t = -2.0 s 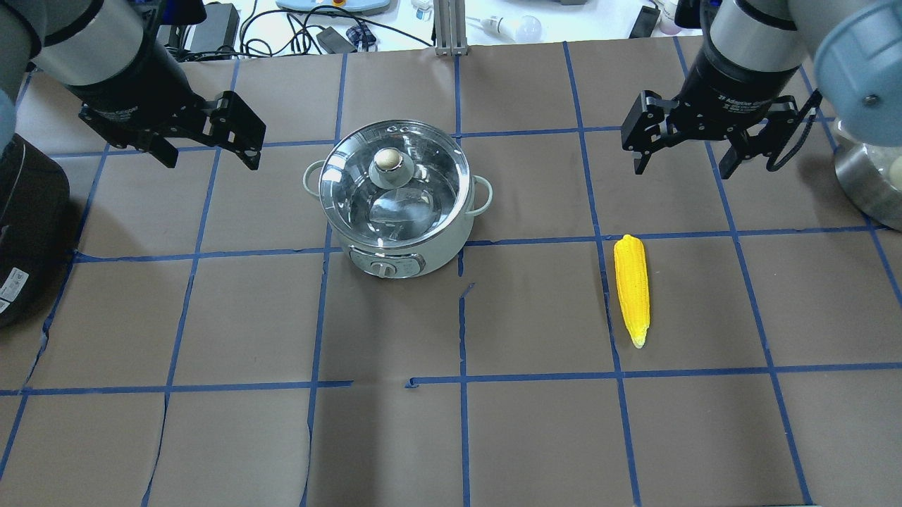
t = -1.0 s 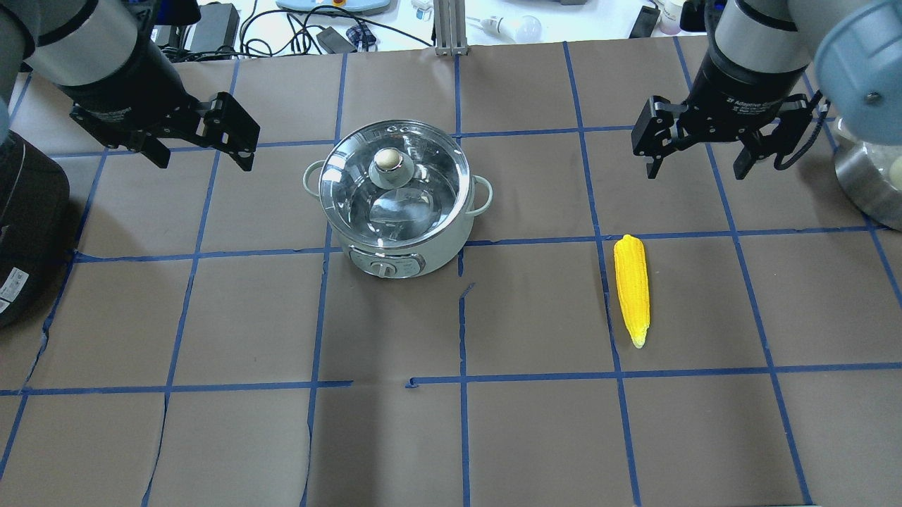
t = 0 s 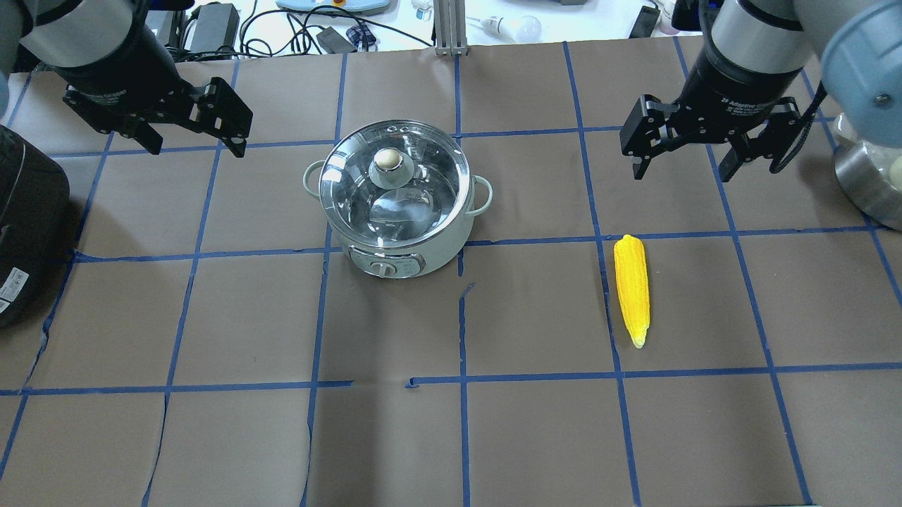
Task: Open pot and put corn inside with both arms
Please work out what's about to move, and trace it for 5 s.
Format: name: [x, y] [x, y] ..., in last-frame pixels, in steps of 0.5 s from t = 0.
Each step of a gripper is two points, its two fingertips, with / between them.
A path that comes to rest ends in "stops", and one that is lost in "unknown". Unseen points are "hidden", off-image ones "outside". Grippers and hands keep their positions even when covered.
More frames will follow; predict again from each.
robot's left gripper: [163, 148]/[241, 150] [159, 127]/[237, 128] [166, 124]/[243, 125] [168, 126]/[244, 127] [170, 127]/[246, 128] [169, 127]/[246, 129] [169, 128]/[246, 130] [169, 127]/[245, 129] [197, 116]/[270, 116] [298, 117]/[361, 117] [356, 141]/[413, 139]
robot's right gripper: [639, 173]/[718, 176] [639, 174]/[718, 177] [639, 175]/[718, 179] [648, 177]/[728, 179] [650, 178]/[729, 179] [643, 177]/[722, 179] [634, 176]/[712, 180] [635, 177]/[713, 181] [636, 181]/[712, 185] [624, 195]/[691, 197] [619, 243]/[678, 246]

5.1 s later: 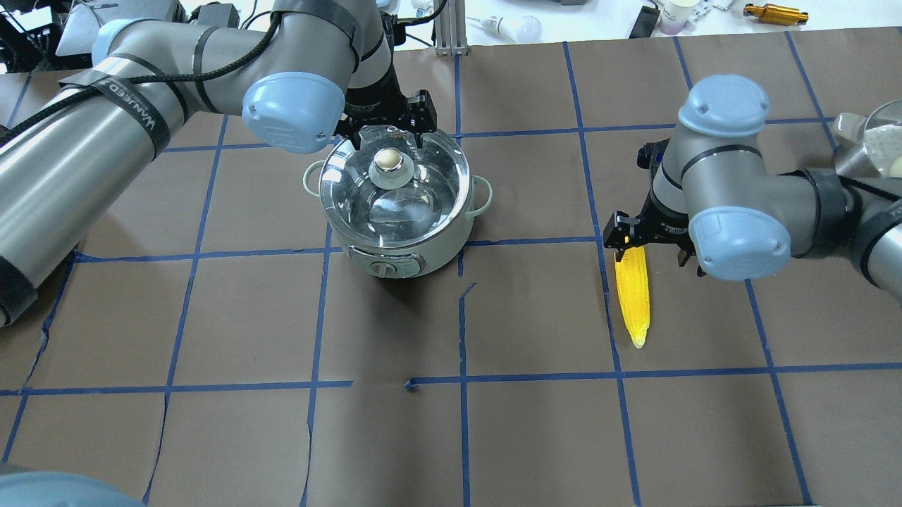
glass pot lid: [395, 183] [395, 183] [395, 183] [394, 181] [393, 179] [358, 156] [258, 144] [225, 169] [201, 200] [177, 230] [184, 237]
yellow corn cob: [633, 289] [633, 289] [633, 289] [640, 277] [648, 266] [651, 207] [600, 150] [537, 158] [472, 174] [407, 190] [406, 195]
robot's left gripper: [360, 144]/[417, 141] [365, 157]/[420, 155] [369, 160]/[416, 160] [373, 163]/[414, 163] [375, 160]/[405, 160] [339, 132]/[370, 131] [230, 119]/[263, 118] [163, 158]/[192, 158] [161, 194]/[187, 197] [155, 214]/[181, 215] [164, 220]/[189, 221]
robot's right gripper: [621, 253]/[678, 257] [616, 281]/[669, 289] [607, 283]/[659, 289] [616, 280]/[647, 283] [634, 260]/[659, 261] [639, 197]/[664, 198] [590, 133]/[614, 135] [460, 110]/[483, 110] [394, 138]/[415, 136] [382, 155]/[421, 150] [383, 134]/[440, 127]

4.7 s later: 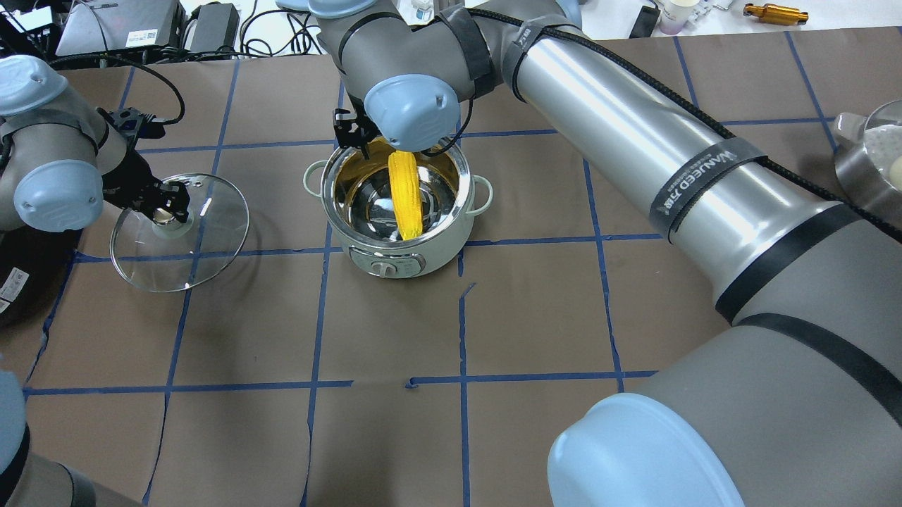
glass pot lid: [180, 232] [185, 240] [185, 244] [188, 246] [191, 247] stops
robot's left gripper: [158, 216]/[184, 217] [166, 223]/[191, 224] [164, 227]/[190, 228] [164, 228]/[189, 229] [165, 229]/[190, 230] [154, 225]/[196, 227] [139, 194]/[191, 195] [166, 138]/[228, 135] [213, 108]/[284, 107] [205, 128]/[282, 128] [193, 139]/[272, 139]
robot's right gripper: [375, 153]/[426, 147] [400, 123]/[459, 118] [489, 110]/[554, 110] [587, 148]/[660, 143] [622, 172]/[697, 164] [630, 178]/[706, 171] stops

